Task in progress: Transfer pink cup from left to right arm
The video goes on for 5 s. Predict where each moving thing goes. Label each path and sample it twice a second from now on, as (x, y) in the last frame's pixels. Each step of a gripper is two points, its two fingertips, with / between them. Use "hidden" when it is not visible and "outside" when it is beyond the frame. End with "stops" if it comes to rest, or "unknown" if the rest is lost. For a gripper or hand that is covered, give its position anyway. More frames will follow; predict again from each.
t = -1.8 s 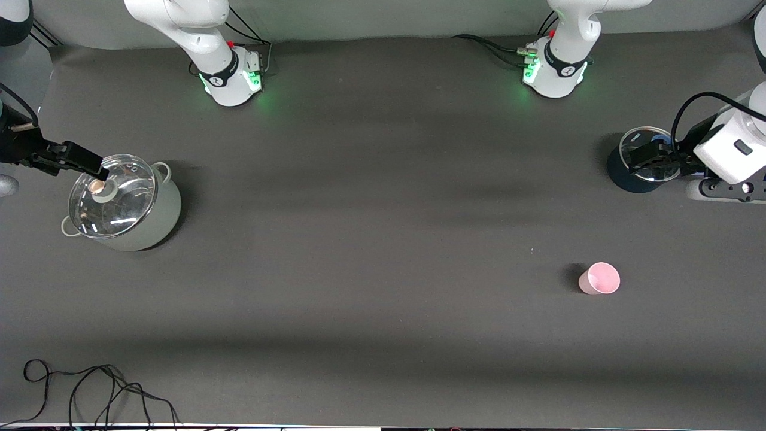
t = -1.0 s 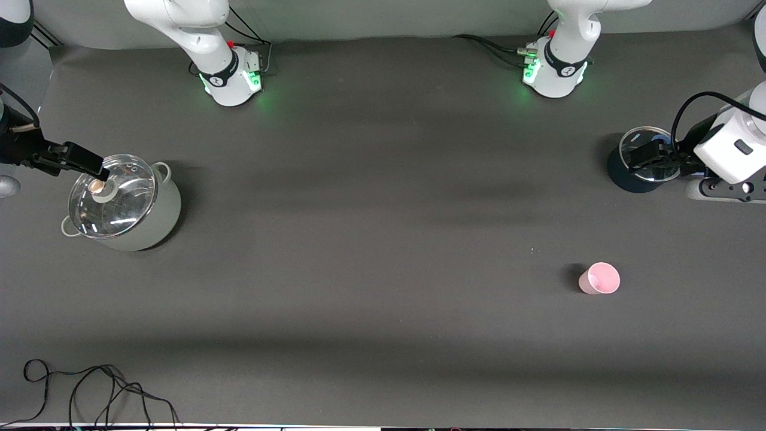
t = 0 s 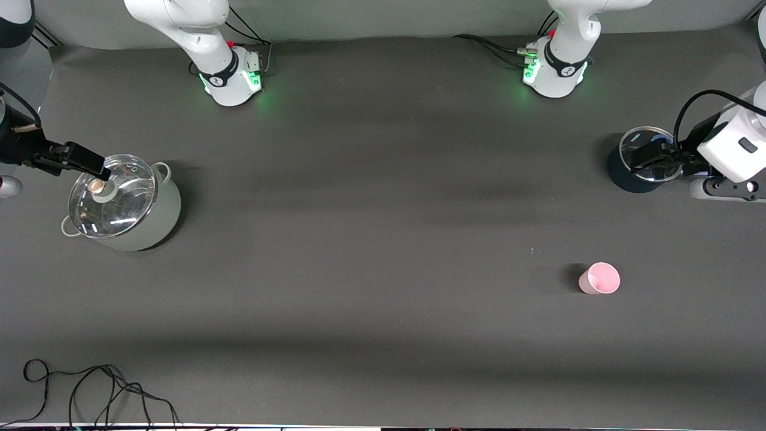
robot's left gripper: (634, 169)/(682, 172) (655, 179)/(702, 182) (701, 207)/(749, 210) (709, 217)/(752, 228) (686, 235)/(721, 257) (657, 250)/(676, 280) (642, 250)/(655, 283) (625, 250)/(639, 282) (605, 257)/(621, 287) (591, 265)/(607, 295) (581, 268)/(598, 298)

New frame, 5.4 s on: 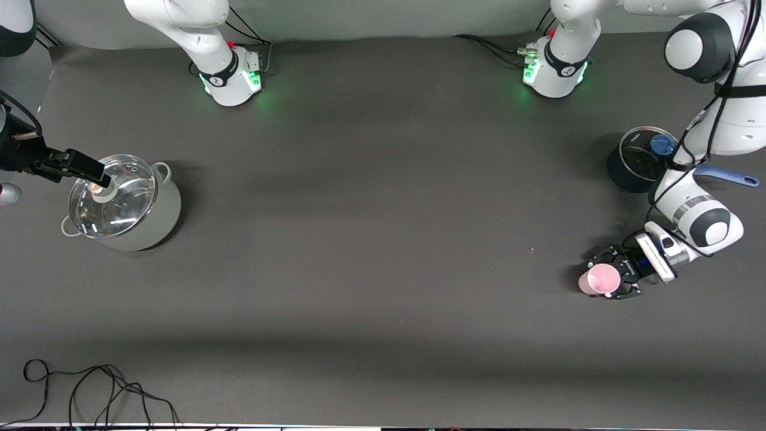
pink cup: (600, 279) (585, 293) (570, 307) (506, 276) (435, 230) (390, 185) (381, 175) (372, 165) stops
robot's left gripper: (582, 275)/(594, 296) (578, 281)/(590, 302) (558, 298)/(571, 321) (489, 281)/(504, 305) (414, 222)/(429, 247) (378, 181)/(392, 206) (363, 163)/(376, 189) stops
robot's right gripper: (63, 178)/(107, 183) (63, 178)/(107, 183) (63, 179)/(107, 183) (64, 179)/(108, 184) (62, 179)/(106, 184) (62, 178)/(106, 183) (110, 159)/(146, 176) (206, 136)/(238, 161) (291, 136)/(321, 165) (320, 131)/(350, 159) (330, 126)/(361, 153)

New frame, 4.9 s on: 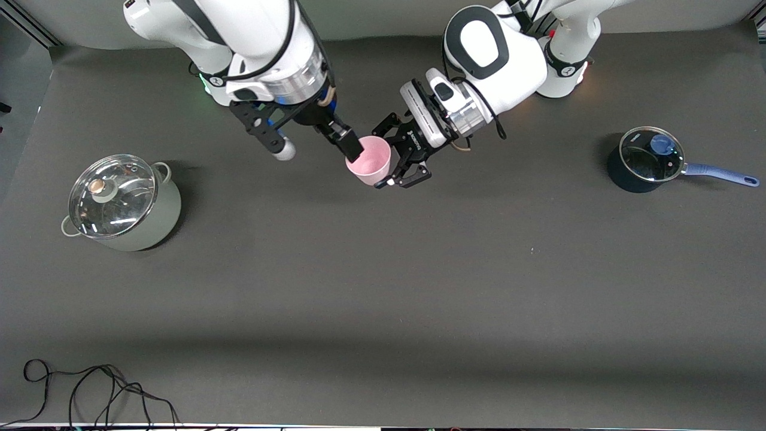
pink cup: (369, 159) (369, 160) (366, 159) (345, 169) (304, 193) (263, 217) (227, 225) (192, 231) (190, 236) (204, 240) (211, 242)
robot's left gripper: (362, 161)/(375, 186) (361, 161)/(375, 187) (361, 161)/(375, 187) (359, 159)/(372, 184) (366, 158)/(386, 195) (391, 189)/(417, 225) (429, 229)/(452, 263) (434, 226)/(452, 263) (477, 211)/(487, 248) (567, 186)/(586, 216) (652, 184)/(686, 209)
robot's right gripper: (322, 130)/(353, 158) (336, 129)/(367, 156) (346, 141)/(358, 152) (352, 149)/(353, 149) (326, 170)/(326, 171) (255, 207)/(256, 208) (181, 224)/(182, 225) (158, 228)/(159, 229) (184, 233)/(184, 233) (195, 236)/(196, 237) (200, 240)/(201, 240)

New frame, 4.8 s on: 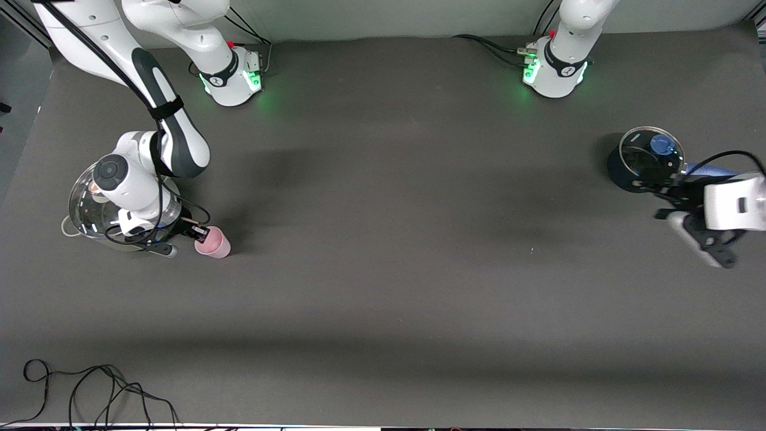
robot's left gripper: (629, 185)/(657, 212) (679, 183)/(721, 201) (682, 182)/(733, 190) (664, 175)/(716, 180) (655, 173)/(709, 176) (646, 172)/(699, 175) (642, 173)/(692, 178) (638, 175)/(688, 180) stops
robot's right gripper: (200, 239)/(201, 240) (191, 237)/(204, 240) (157, 217)/(187, 224) (118, 190)/(155, 195) (75, 172)/(117, 175) (69, 175)/(111, 177) (68, 177)/(110, 179) (49, 183)/(97, 184) (40, 175)/(89, 176) (49, 175)/(98, 174) (49, 175)/(98, 174)

